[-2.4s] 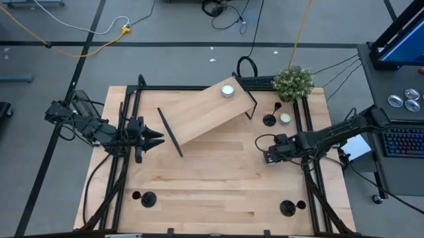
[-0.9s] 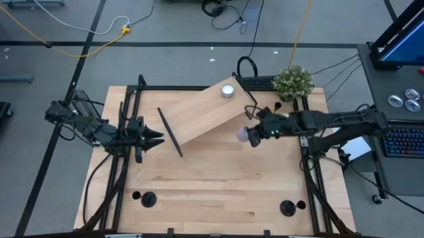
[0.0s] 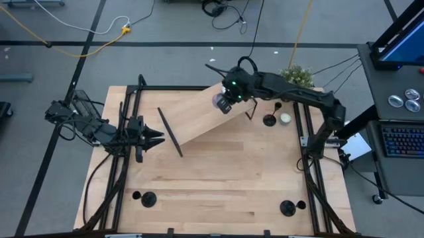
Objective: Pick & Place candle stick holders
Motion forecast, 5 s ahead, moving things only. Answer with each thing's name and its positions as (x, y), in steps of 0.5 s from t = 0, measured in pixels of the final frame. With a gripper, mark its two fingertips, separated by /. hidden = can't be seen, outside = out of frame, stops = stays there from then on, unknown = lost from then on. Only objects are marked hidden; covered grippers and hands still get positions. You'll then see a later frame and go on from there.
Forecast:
robot's right gripper: (224, 96)/(224, 96) (222, 97)/(222, 97) (224, 96)/(224, 96) (223, 98)/(223, 98) (221, 97)/(222, 97) (229, 97)/(230, 97) (276, 111)/(277, 110) (296, 124)/(297, 124) (300, 131)/(301, 131) (295, 121)/(296, 121) (294, 108)/(295, 109)

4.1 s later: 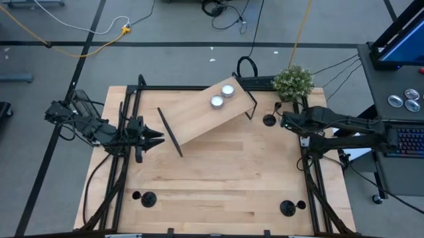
robot's right gripper: (299, 130)/(300, 130) (292, 120)/(293, 120) (294, 107)/(295, 108) (292, 111)/(293, 111) (291, 113)/(292, 114) (295, 113)/(298, 115) (292, 119)/(296, 121) (290, 120)/(294, 122) (289, 118)/(293, 121) stops

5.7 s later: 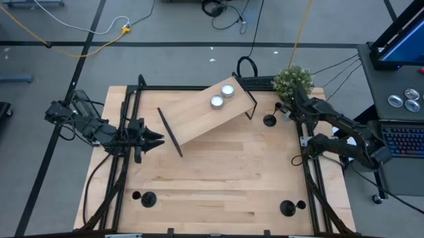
green glass candle: (288, 115) (287, 110) (286, 103) (283, 86) (275, 83) (262, 88) (249, 91) (240, 91) (239, 94) (238, 99) (236, 102)
robot's right gripper: (292, 118)/(292, 118) (293, 118)/(293, 118) (291, 108)/(291, 108) (287, 85)/(287, 85) (276, 78)/(276, 78) (264, 87)/(264, 87) (249, 89)/(249, 89) (245, 87)/(245, 87) (242, 93)/(242, 93) (244, 98)/(244, 98) (243, 98)/(243, 98)

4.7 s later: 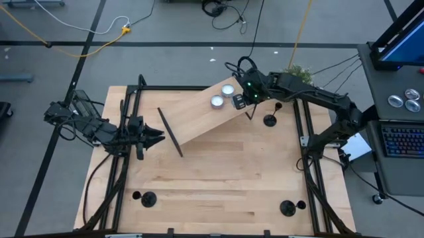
robot's right gripper: (244, 98)/(244, 98) (241, 100)/(241, 100) (238, 100)/(238, 100) (239, 98)/(239, 98) (238, 101)/(239, 101) (241, 95)/(241, 95) (268, 99)/(269, 98) (278, 103)/(280, 102) (279, 111)/(284, 104) (280, 118)/(284, 111) (278, 117)/(282, 109)

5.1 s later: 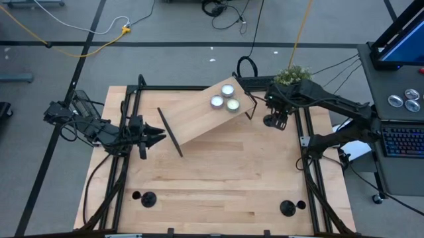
black candlestick holder: (272, 115) (272, 115) (272, 115) (272, 115) (273, 115) (267, 124) (252, 137) (234, 145) (218, 152) stops
robot's left gripper: (166, 131)/(167, 135) (166, 131)/(167, 136) (166, 131)/(167, 136) (166, 130)/(167, 135) (166, 130)/(167, 134) (167, 128)/(167, 132) (176, 128)/(177, 137) (191, 135)/(193, 146) (208, 141)/(210, 152) (219, 147)/(219, 156) (225, 147)/(226, 156)
robot's right gripper: (277, 116)/(281, 108) (275, 113)/(279, 105) (274, 115)/(278, 108) (273, 116)/(276, 110) (276, 111)/(276, 111) (273, 120)/(273, 120) (258, 137)/(258, 137) (236, 145)/(236, 144) (230, 145)/(230, 145) stops

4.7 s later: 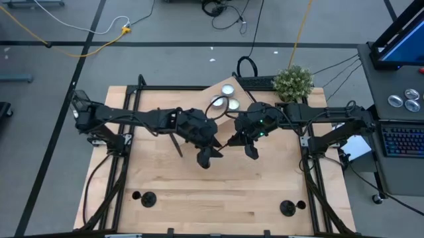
black candlestick holder: (217, 152) (216, 152) (215, 152) (213, 154) (212, 150) (206, 123) (193, 109) (181, 103) (176, 102) (174, 102) (172, 104)
robot's left gripper: (222, 147)/(223, 156) (226, 146)/(226, 154) (227, 146)/(227, 149) (225, 149)/(225, 150) (223, 146)/(223, 147) (216, 115)/(216, 116) (192, 91)/(193, 92) (182, 92)/(183, 93) (176, 93)/(178, 94) stops
robot's right gripper: (229, 145)/(229, 144) (229, 145)/(229, 144) (228, 144)/(228, 144) (228, 144)/(228, 143) (230, 144)/(230, 139) (239, 134)/(239, 131) (240, 134)/(240, 130) (241, 137)/(241, 134) stops

